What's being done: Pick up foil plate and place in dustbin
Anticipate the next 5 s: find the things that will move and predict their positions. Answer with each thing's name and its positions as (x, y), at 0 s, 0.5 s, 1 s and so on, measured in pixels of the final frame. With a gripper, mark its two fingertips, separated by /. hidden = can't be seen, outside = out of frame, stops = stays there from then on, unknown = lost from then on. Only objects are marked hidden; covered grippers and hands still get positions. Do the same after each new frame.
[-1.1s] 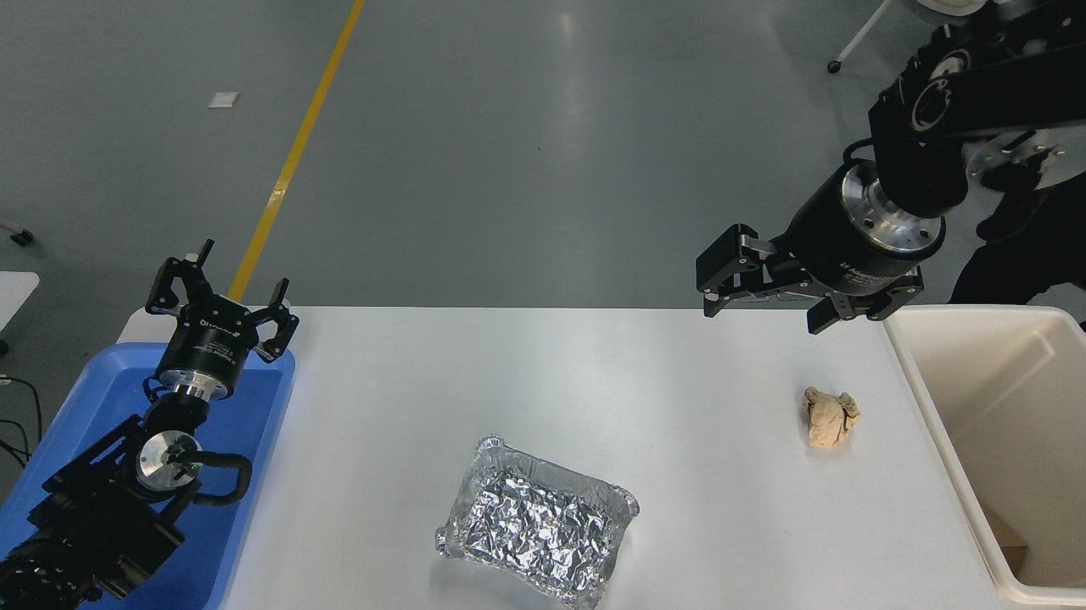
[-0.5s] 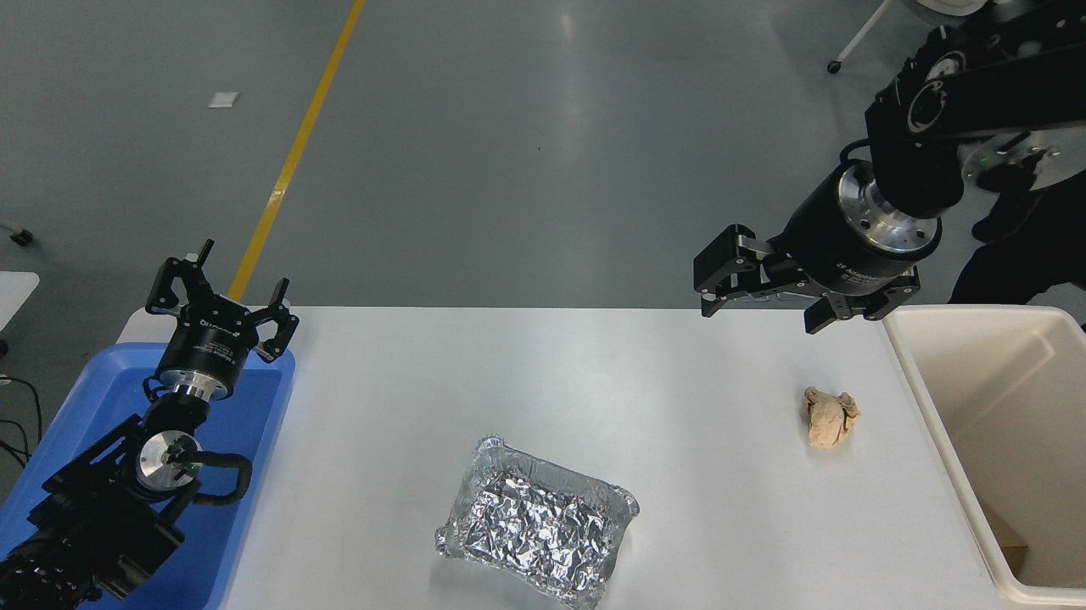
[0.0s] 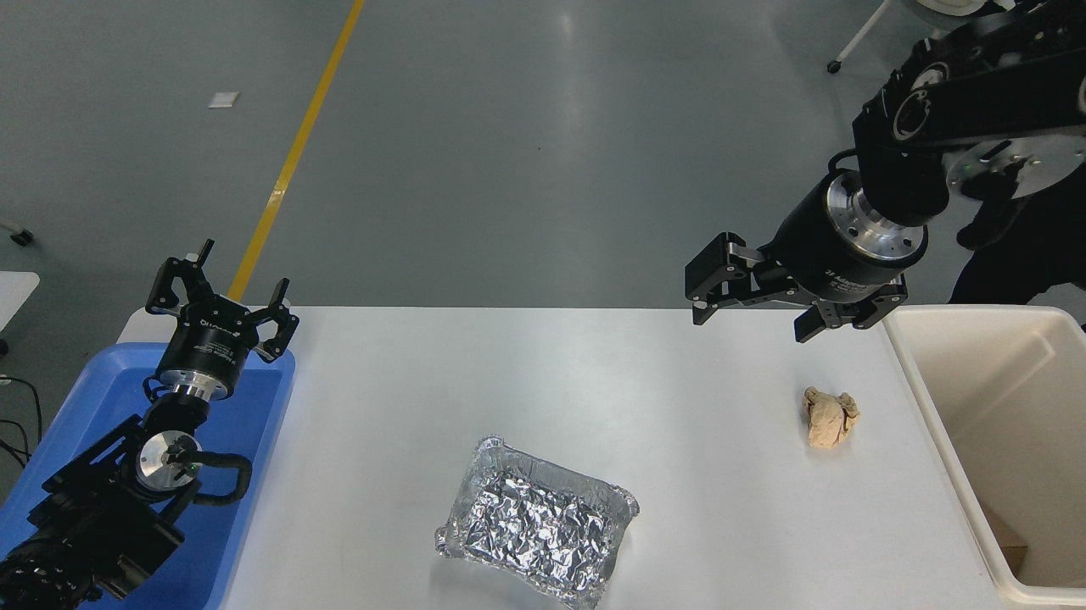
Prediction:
crinkled foil tray: (536, 522) (536, 522) (536, 522) (536, 522) (536, 522) (536, 522) (536, 522) (538, 522) (544, 524) (574, 462) (620, 347)
robot's right gripper: (704, 315)/(797, 332) (705, 318)/(799, 334) (709, 316)/(801, 334) (700, 383)/(788, 399) (679, 456)/(757, 474) (636, 521)/(708, 548) (600, 527)/(666, 561) (611, 540)/(636, 553) (624, 543)/(624, 543) (655, 469)/(655, 469) (718, 327)/(718, 327)

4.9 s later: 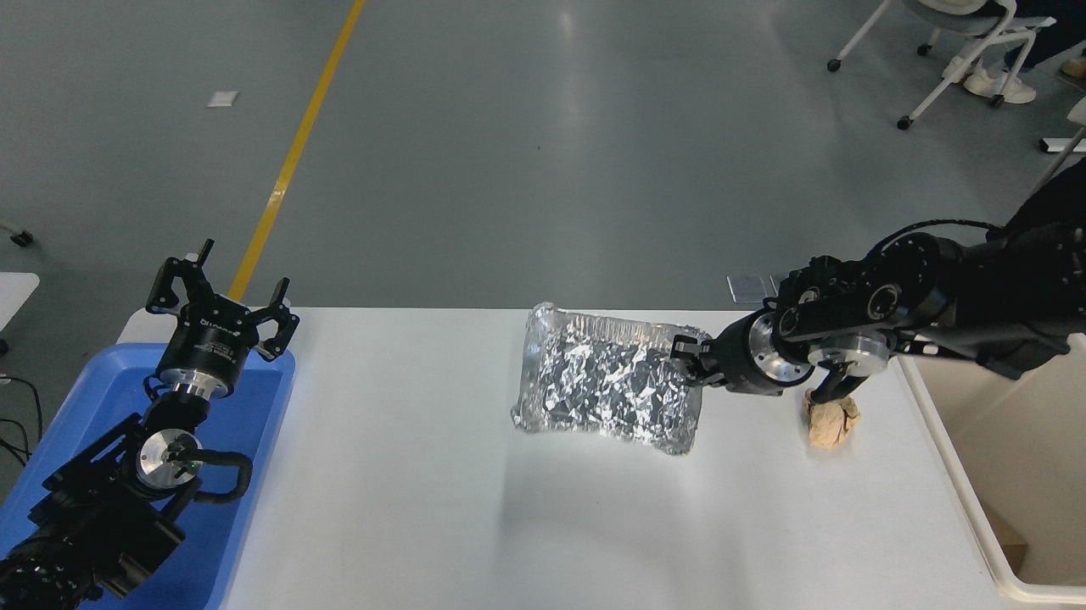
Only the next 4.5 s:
crinkled foil tray: (611, 378) (658, 222) (731, 166) (926, 155) (1034, 246) (1024, 340) (997, 357) hidden hidden hidden
robot's right gripper: (705, 356)/(705, 356) (757, 230)/(757, 230) (827, 182)/(827, 182) (1036, 185)/(1036, 185) outside outside (1083, 400)/outside (1084, 379)/outside (1020, 224)/(1060, 284) (802, 134)/(856, 177)

